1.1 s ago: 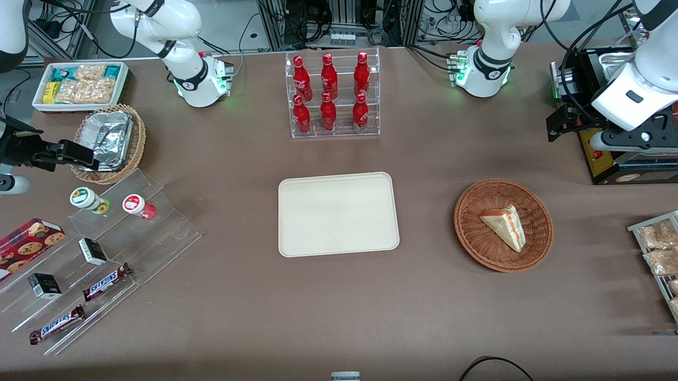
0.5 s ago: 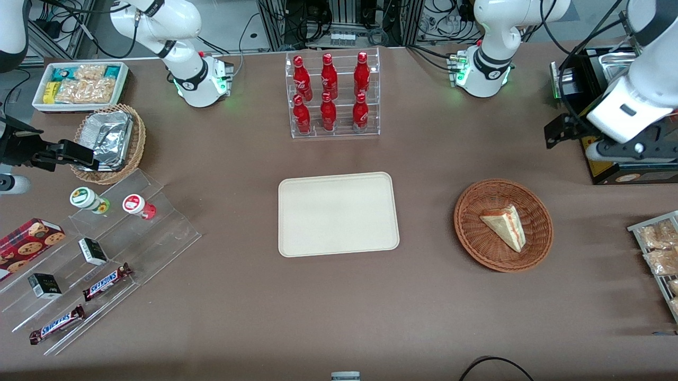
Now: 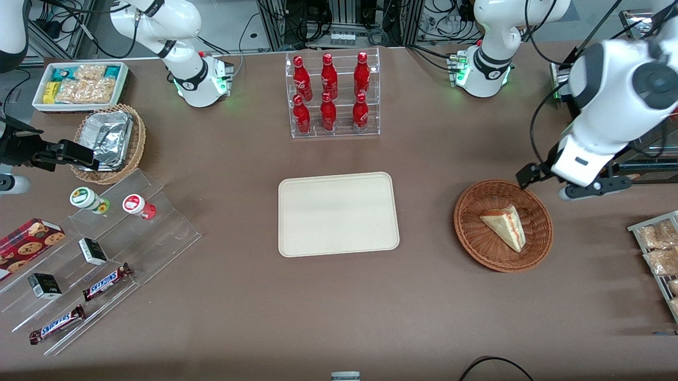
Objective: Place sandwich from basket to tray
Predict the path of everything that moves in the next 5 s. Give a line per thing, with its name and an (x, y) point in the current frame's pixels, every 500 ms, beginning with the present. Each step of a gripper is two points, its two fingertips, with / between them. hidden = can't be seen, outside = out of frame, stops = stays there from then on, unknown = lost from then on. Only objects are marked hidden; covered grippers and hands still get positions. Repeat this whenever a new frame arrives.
triangular sandwich: (506, 226) (506, 226) (506, 226) (506, 226) (506, 227) (483, 222) (433, 209) (383, 196) (343, 201) stops
gripper: (522, 187)/(557, 180) (506, 207)/(531, 192) (498, 221)/(519, 205) (497, 223)/(517, 207) (498, 223)/(513, 211) (506, 221)/(512, 216) (475, 197)/(481, 195) (382, 171)/(388, 170) (336, 184)/(341, 184) stops

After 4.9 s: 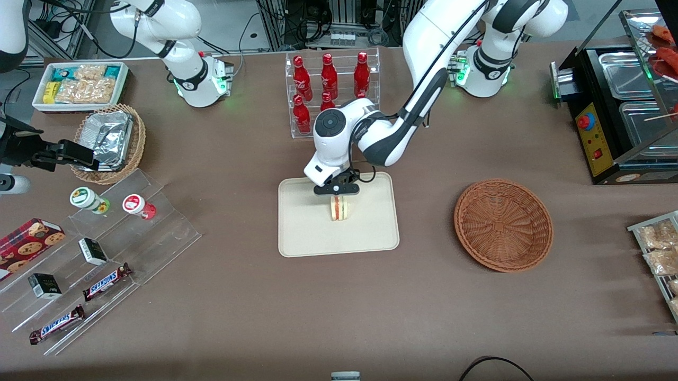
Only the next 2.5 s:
gripper: (337, 187)/(341, 187) (326, 190)/(348, 189) (345, 184)/(377, 178) (405, 169)/(443, 161) (489, 156)/(532, 153) (549, 145)/(593, 146)

